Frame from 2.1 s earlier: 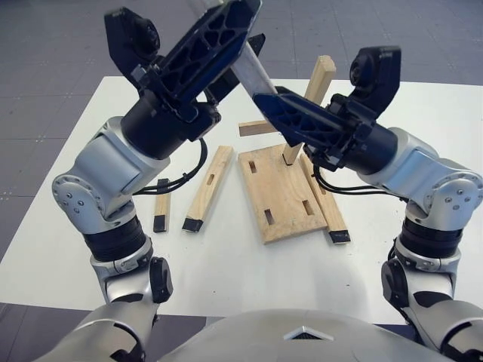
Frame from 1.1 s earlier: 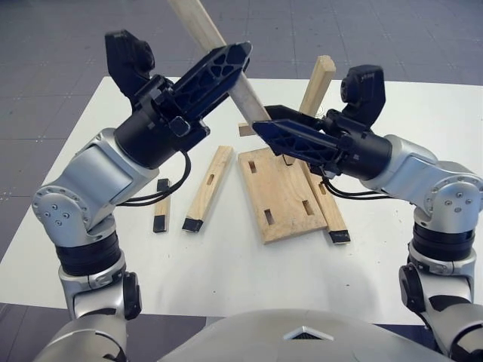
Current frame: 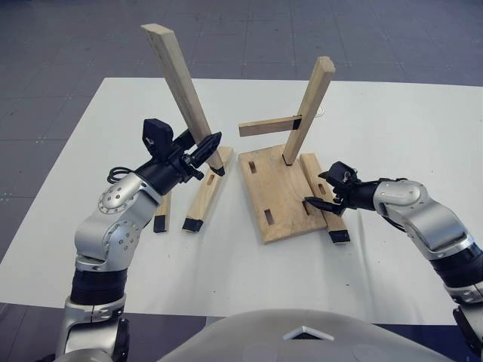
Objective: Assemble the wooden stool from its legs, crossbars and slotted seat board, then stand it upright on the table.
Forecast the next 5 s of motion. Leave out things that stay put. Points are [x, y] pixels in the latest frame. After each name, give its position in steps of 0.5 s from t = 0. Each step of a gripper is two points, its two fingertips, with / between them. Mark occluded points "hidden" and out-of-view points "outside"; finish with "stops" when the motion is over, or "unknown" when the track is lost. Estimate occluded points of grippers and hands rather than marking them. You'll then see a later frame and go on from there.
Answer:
long wooden stool leg: [186, 100] [186, 95] [194, 102] [205, 103] [209, 106] [215, 119] [220, 131] [223, 143] [220, 151] [210, 149] [215, 148]
slotted wooden seat board: [281, 193] [281, 193] [289, 199] [297, 195] [297, 195] [294, 196] [291, 198] [289, 201] [287, 202] [284, 202] [285, 206]
long wooden stool leg: [308, 111] [308, 111] [310, 116] [308, 109] [308, 109] [305, 110] [301, 112] [298, 115] [296, 117] [290, 116] [297, 120]
wooden crossbar with one black end: [270, 126] [270, 126] [274, 134] [276, 133] [276, 133] [272, 135] [267, 138] [264, 141] [262, 142] [257, 142] [262, 144]
slotted wooden leg with black tip: [325, 198] [325, 198] [331, 194] [343, 186] stops
left gripper: [205, 123]/[221, 133] [205, 118]/[223, 128] [214, 124]/[230, 133] [229, 122]/[244, 132] [235, 124]/[250, 134] [237, 134]/[252, 146] [239, 144]/[254, 156] [237, 153]/[255, 164] [235, 159]/[253, 169] [231, 158]/[246, 169] [239, 159]/[250, 173]
right gripper: [318, 176]/[304, 198] [314, 184]/[306, 211] [311, 178]/[314, 209] [317, 143]/[314, 175] [318, 134]/[309, 161] [310, 136]/[303, 163] [304, 139]/[299, 166] [301, 142]/[297, 168] [299, 145]/[296, 171] stops

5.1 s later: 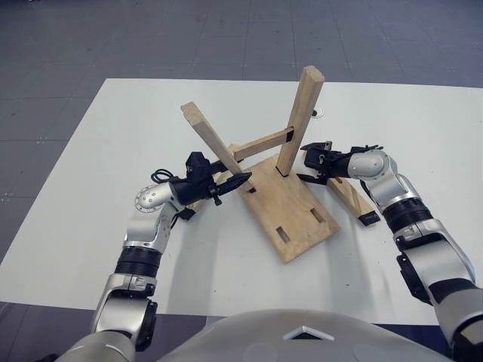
long wooden stool leg: [217, 148] [220, 150] [221, 151] [223, 152] [226, 154] [228, 155] stops
slotted wooden seat board: [285, 207] [286, 212] [288, 215] [289, 217] [291, 220] [292, 222] [292, 222] [293, 222] [293, 222] [293, 223] [295, 226]
long wooden stool leg: [299, 121] [303, 126] [305, 129] [307, 131] [311, 134] [313, 136] [314, 136] [315, 136] [315, 136] [316, 136] [321, 139]
wooden crossbar with one black end: [263, 144] [266, 147] [268, 150] [269, 152] [273, 154] [275, 155] [275, 155] [276, 155] stops
left gripper: [241, 160]/[252, 173] [244, 163]/[253, 177] [246, 165]/[255, 180] [247, 168]/[256, 182] [250, 170]/[258, 184] [252, 171]/[260, 186] [252, 171]/[260, 186] stops
right gripper: [300, 148]/[297, 175] [304, 150]/[297, 176] [306, 152]/[297, 178] [310, 154]/[301, 180] [328, 165]/[320, 185] [317, 178]/[311, 196] [277, 181]/[274, 202] [265, 171]/[263, 190] [263, 168]/[259, 185] [262, 166]/[256, 182] [264, 167]/[258, 180]

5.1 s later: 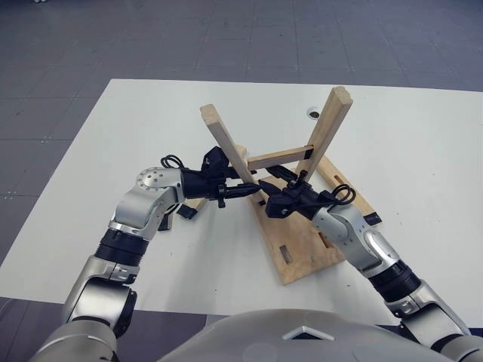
long wooden stool leg: [232, 155] [236, 155] [237, 155] [238, 156] [243, 158] [249, 156] [252, 154] stops
slotted wooden seat board: [296, 226] [297, 227] [297, 227] [298, 229] [298, 229] [300, 223] [303, 218] stops
wooden crossbar with one black end: [280, 158] [283, 158] [282, 154] [282, 156] [285, 157] [288, 153] stops
left gripper: [257, 172]/[263, 186] [260, 172]/[265, 187] [260, 172]/[265, 188] [260, 174]/[265, 189] [263, 175]/[268, 191] [265, 171]/[272, 187] [266, 168]/[275, 184] stops
right gripper: [265, 167]/[258, 180] [265, 166]/[258, 179] [262, 161]/[257, 178] [282, 166]/[275, 186] [296, 115]/[282, 140] [294, 81]/[282, 98] [275, 98]/[271, 102] [268, 99]/[265, 101] [272, 100]/[269, 103] [271, 130]/[269, 133] [278, 115]/[276, 118]

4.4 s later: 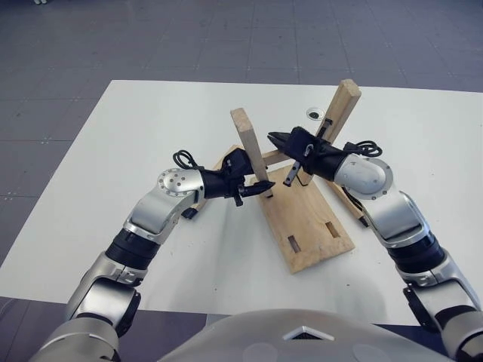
long wooden stool leg: [254, 153] [254, 153] [254, 153] [254, 151] [252, 148] [248, 147] [244, 146] [248, 146] [253, 144] [256, 145] [252, 129]
slotted wooden seat board: [303, 216] [303, 216] [303, 215] [303, 214] [302, 213] [301, 212] [300, 209] [299, 210] [301, 209] [302, 210] [299, 191]
long wooden stool leg: [327, 133] [327, 132] [328, 132] [328, 130] [329, 128] [328, 126] [323, 123] [322, 125] [325, 124] [327, 125] [318, 106]
wooden crossbar with one black end: [290, 152] [290, 152] [291, 152] [291, 150] [291, 148] [288, 147] [284, 145] [285, 146] [288, 146] [290, 146] [285, 128]
left gripper: [267, 167]/[275, 183] [268, 167]/[276, 183] [268, 167]/[276, 182] [268, 165]/[276, 181] [267, 163]/[275, 179] [265, 163]/[274, 178] [262, 162]/[271, 177] [264, 162]/[272, 178] [267, 162]/[275, 177] [268, 161]/[277, 176] [263, 144]/[273, 160]
right gripper: [269, 133]/[267, 136] [277, 118]/[274, 121] [282, 106]/[280, 109] outside [384, 121]/[380, 124] [330, 136]/[327, 139] [323, 129]/[320, 132] [387, 63]/[382, 66] [328, 9]/[322, 10] [283, 95]/[279, 97] [343, 24]/[337, 24]

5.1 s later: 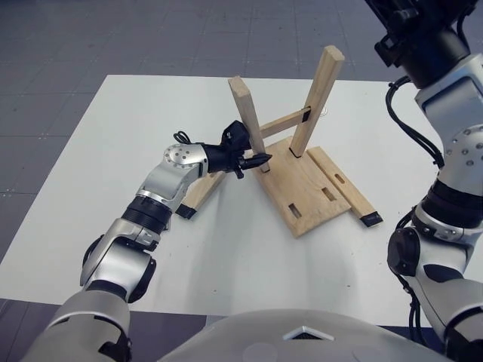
long wooden stool leg: [251, 124] [243, 120] [242, 120] [249, 106] [250, 105] [250, 104] [250, 104] [250, 109] [255, 121] stops
slotted wooden seat board: [298, 186] [294, 183] [294, 183] [283, 185] [280, 185] [279, 185] [279, 185] [282, 188] [290, 198] stops
long wooden stool leg: [315, 102] [311, 100] [310, 100] [324, 109] [325, 110] [325, 110] [325, 111] [326, 112] [333, 119] stops
wooden crossbar with one black end: [283, 124] [278, 119] [278, 119] [286, 118] [287, 118] [287, 118] [287, 118] [287, 121] [293, 130] stops
left gripper: [261, 140]/[272, 155] [243, 145]/[257, 164] [233, 166]/[257, 192] [226, 151]/[251, 177] [172, 38]/[221, 44] [194, 0]/[243, 0] [230, 0]/[272, 0] outside [190, 5]/[245, 9] [144, 14]/[205, 16] [120, 59]/[181, 64]
right gripper: [360, 0]/[353, 0] [362, 0]/[356, 0] [336, 167]/[334, 170] [316, 198]/[314, 201] [327, 165]/[324, 168] [341, 156]/[337, 158] [350, 158]/[345, 160] [350, 162]/[346, 163] [351, 165]/[346, 166] [328, 190]/[324, 192] [308, 195]/[305, 198]

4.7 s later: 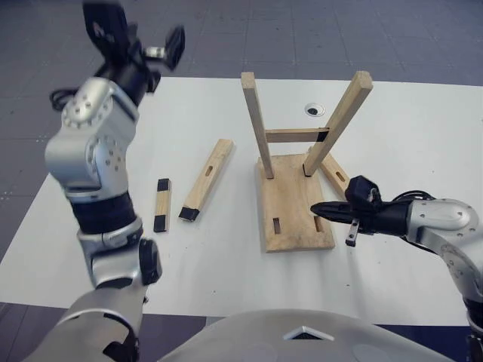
long wooden stool leg: [337, 124] [333, 119] [330, 115] stops
wooden crossbar with one black end: [297, 135] [294, 131] [291, 127] stops
wooden crossbar with two black ends: [162, 205] [162, 205] [162, 205] [162, 205] [159, 198] [155, 157] [206, 108] [252, 131] [262, 131] [266, 127] [326, 150]
left gripper: [117, 23]/[181, 27] [122, 83]/[181, 89] [127, 144]/[181, 150] [125, 215]/[171, 212] [145, 212]/[169, 211] [145, 174]/[161, 174] [181, 130]/[204, 139] [224, 150]/[244, 160] [233, 149]/[253, 160] [236, 145]/[255, 162] [212, 170]/[232, 187]
right gripper: [313, 206]/[310, 209] [305, 188]/[302, 191] [297, 170]/[294, 173] [339, 156]/[335, 158] [384, 161]/[374, 163] [370, 145]/[354, 148] [309, 144]/[296, 150] [279, 120]/[269, 117] [266, 113]/[257, 107] [267, 111]/[259, 104] [325, 136]/[318, 132]

